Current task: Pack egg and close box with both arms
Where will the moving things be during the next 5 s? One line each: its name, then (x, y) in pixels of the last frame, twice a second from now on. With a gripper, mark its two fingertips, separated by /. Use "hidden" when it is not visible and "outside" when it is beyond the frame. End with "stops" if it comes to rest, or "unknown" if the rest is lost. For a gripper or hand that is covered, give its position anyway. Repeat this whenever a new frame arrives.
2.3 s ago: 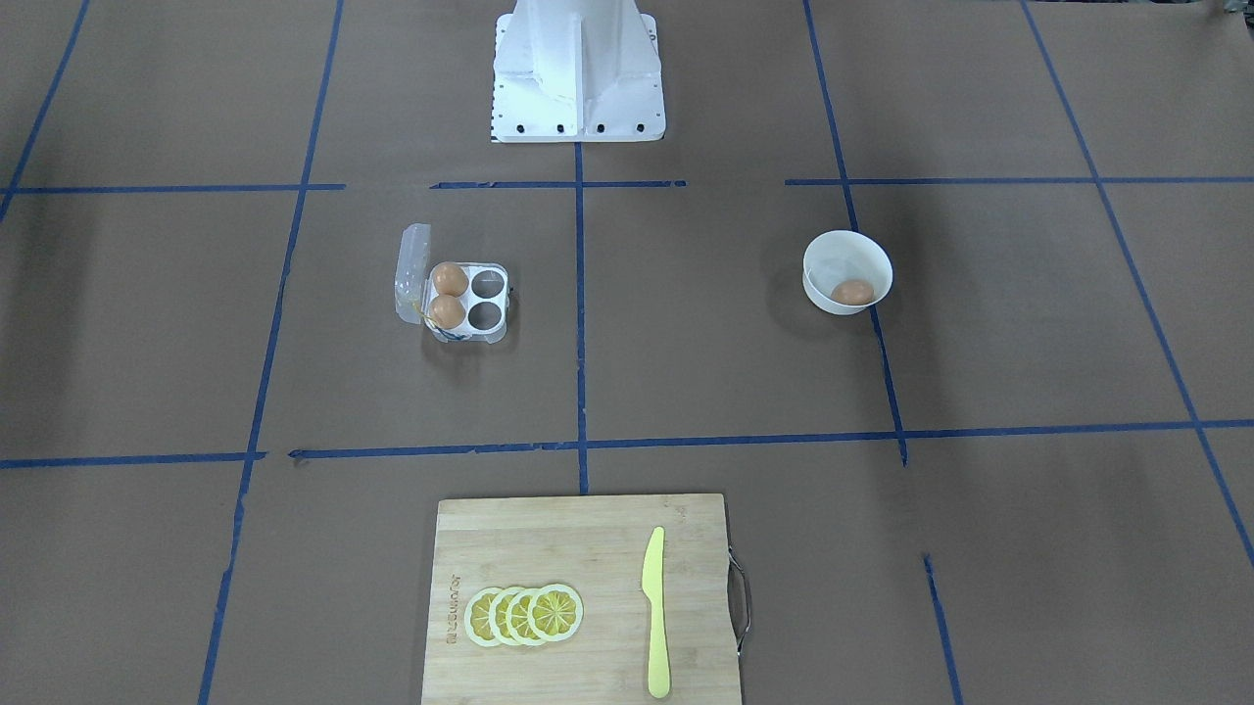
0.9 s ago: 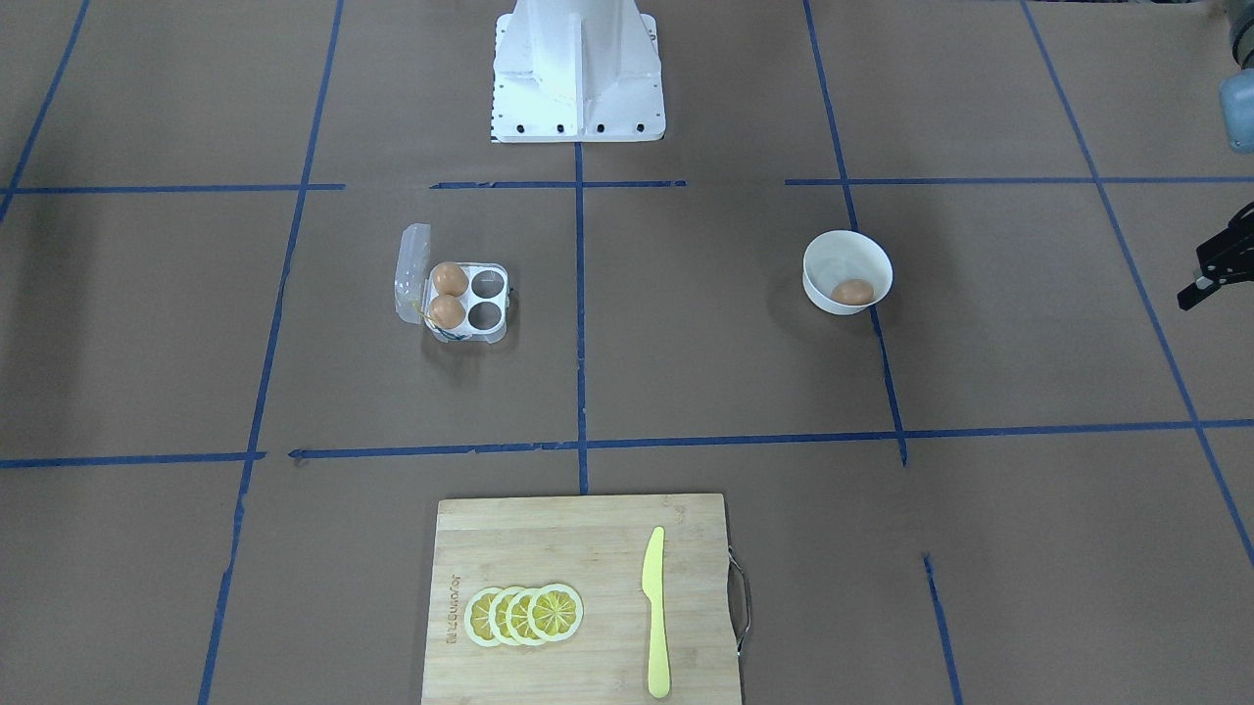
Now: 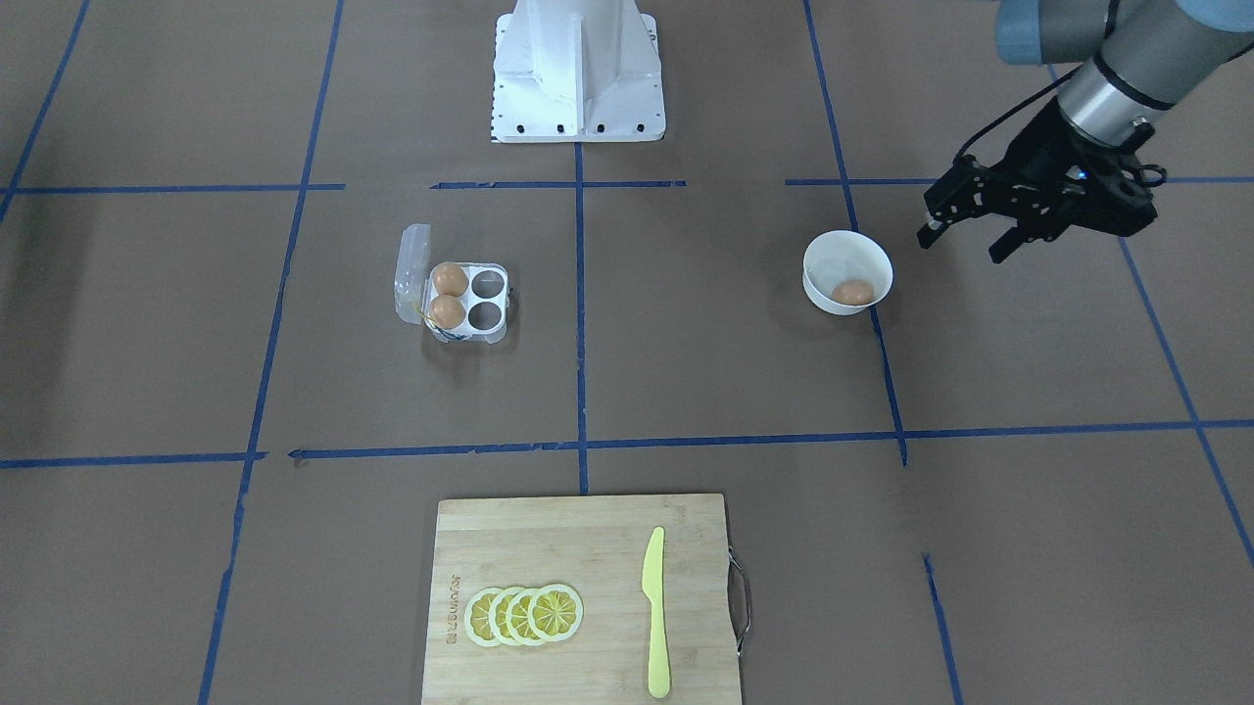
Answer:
robot's left gripper: (993, 262)/(926, 246) (915, 251)/(854, 249) (890, 261)/(835, 261) (873, 280)/(818, 280) (877, 284)/(824, 286) (879, 282)/(827, 284) (875, 281)/(823, 283) (875, 283)/(824, 285) (874, 286)/(824, 289) (869, 288)/(825, 290) (857, 289)/(836, 290)

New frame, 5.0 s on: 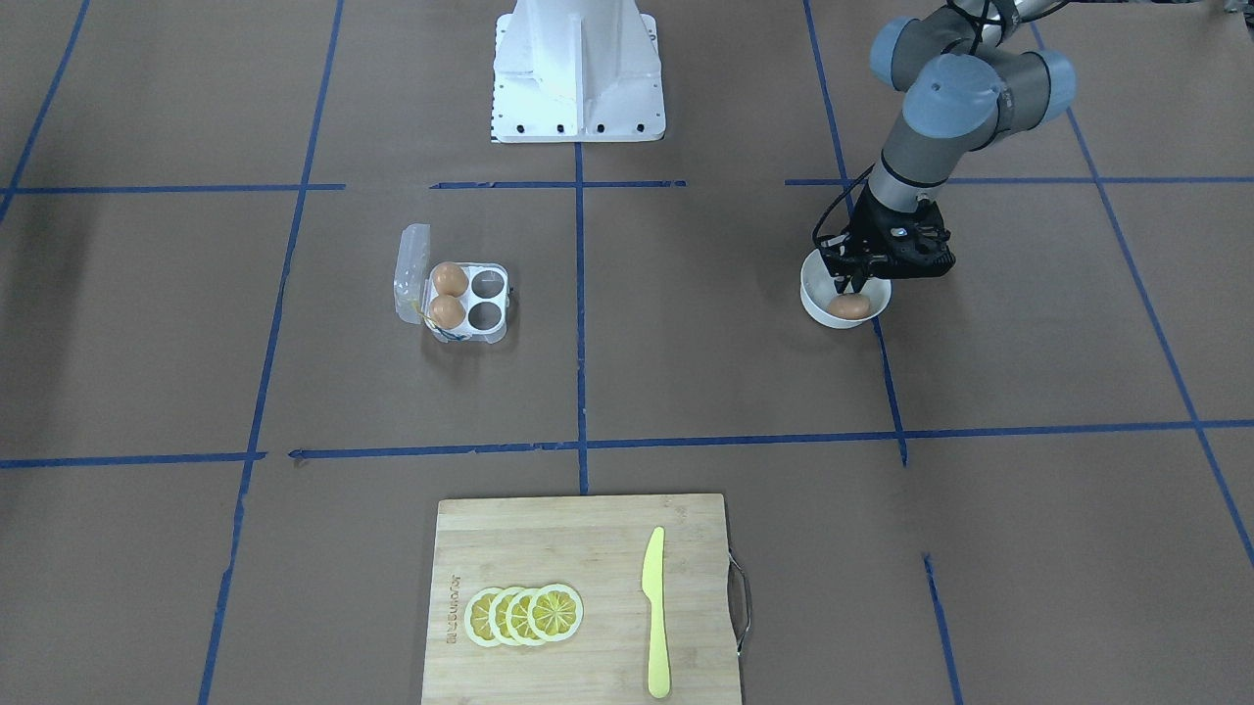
brown egg: (848, 307) (848, 307) (848, 307) (850, 307) (854, 309) (858, 311) (862, 312) (864, 286) (768, 280) (633, 282) (499, 284)
robot's left gripper: (858, 289)/(835, 290) (857, 289)/(832, 290) (874, 289)/(815, 291) (878, 298)/(821, 302) (877, 310)/(826, 314) (875, 315)/(833, 318) (878, 314)/(835, 317) (884, 287)/(840, 290) (812, 279)/(765, 278) (626, 288)/(581, 285) (516, 287)/(472, 280)

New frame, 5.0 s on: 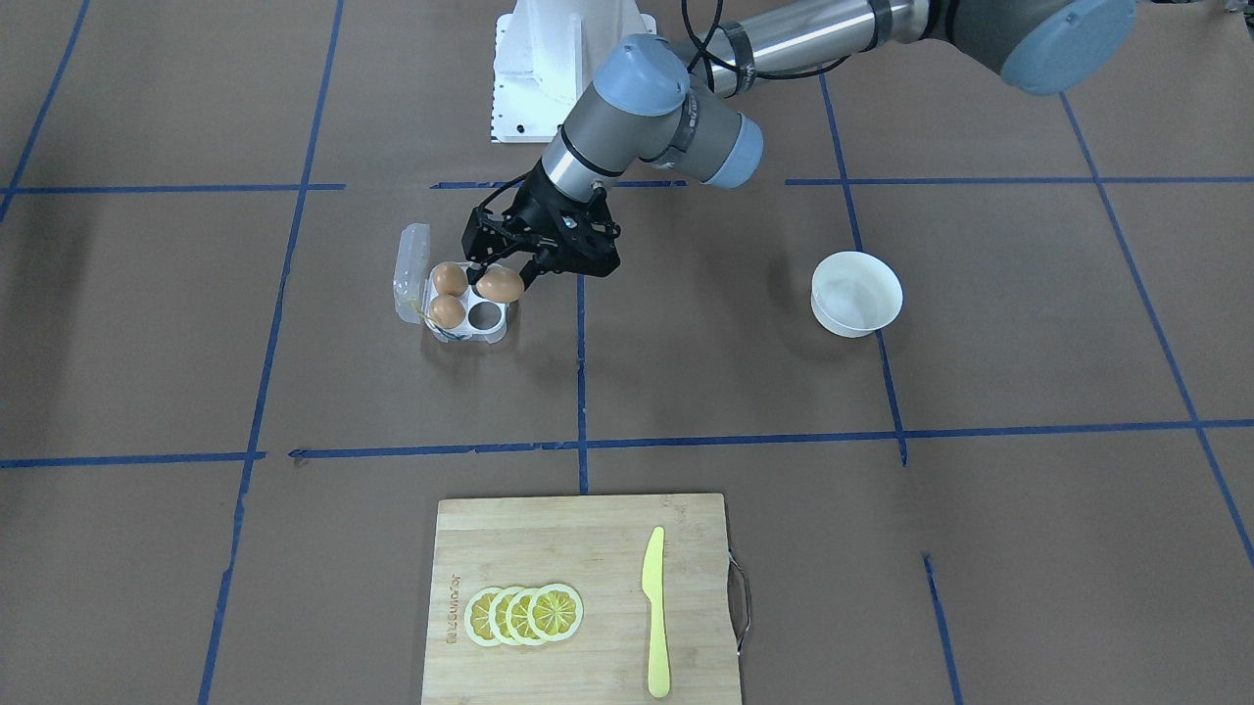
brown egg: (500, 284) (485, 290) (474, 298) (482, 315) stops
robot's left gripper: (517, 287)/(473, 280) (482, 294)/(437, 288) (491, 297)/(445, 292) (501, 281)/(435, 271) (571, 263)/(502, 255) (685, 276)/(609, 271) (850, 307)/(762, 301) (983, 319)/(885, 310) (1013, 323)/(913, 313) (1044, 330)/(944, 319) (1062, 337)/(969, 323)
robot's right gripper: outside outside outside outside outside outside (154, 304)/(146, 307) (295, 289)/(295, 289) (378, 271)/(378, 271) (475, 264)/(475, 264) (539, 251)/(538, 251)

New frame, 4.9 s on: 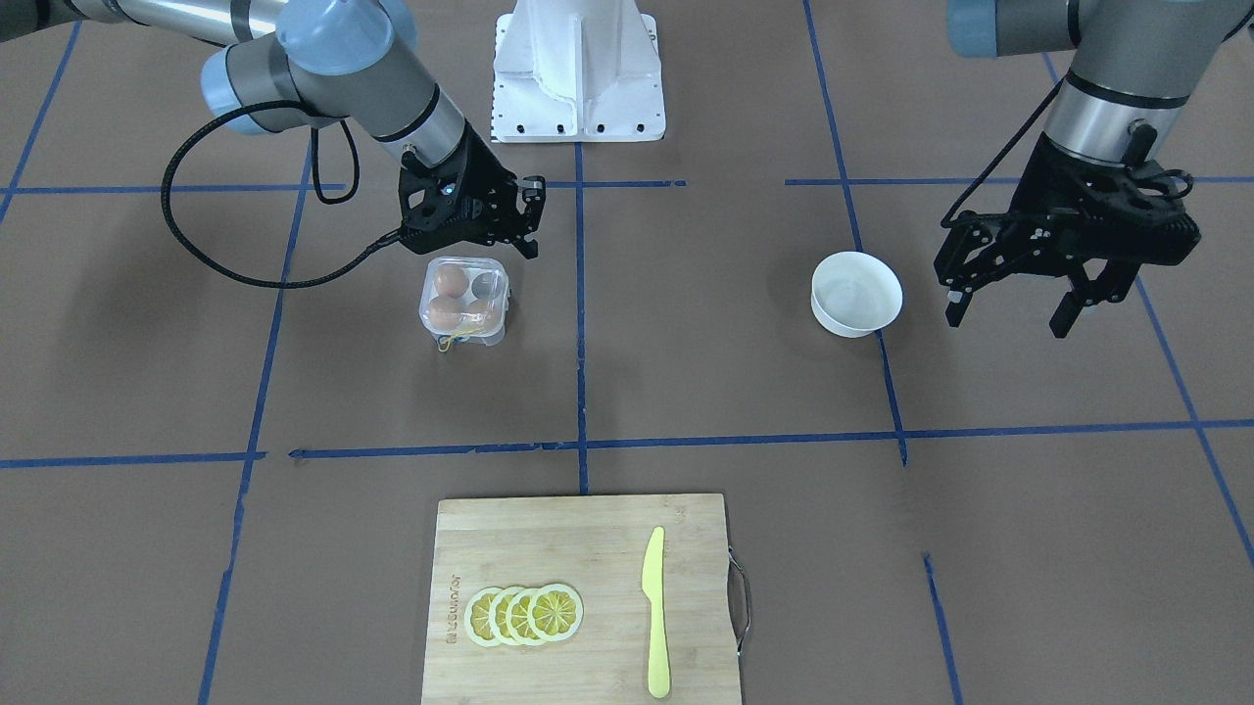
robot's left gripper: (1053, 334)/(956, 323) (1156, 346)/(1065, 329) outside/(1194, 348) outside outside outside outside outside outside outside outside
robot's right gripper: (535, 253)/(535, 253) (514, 260)/(478, 267) (322, 301)/(230, 313) (16, 288)/outside outside outside outside outside outside outside outside

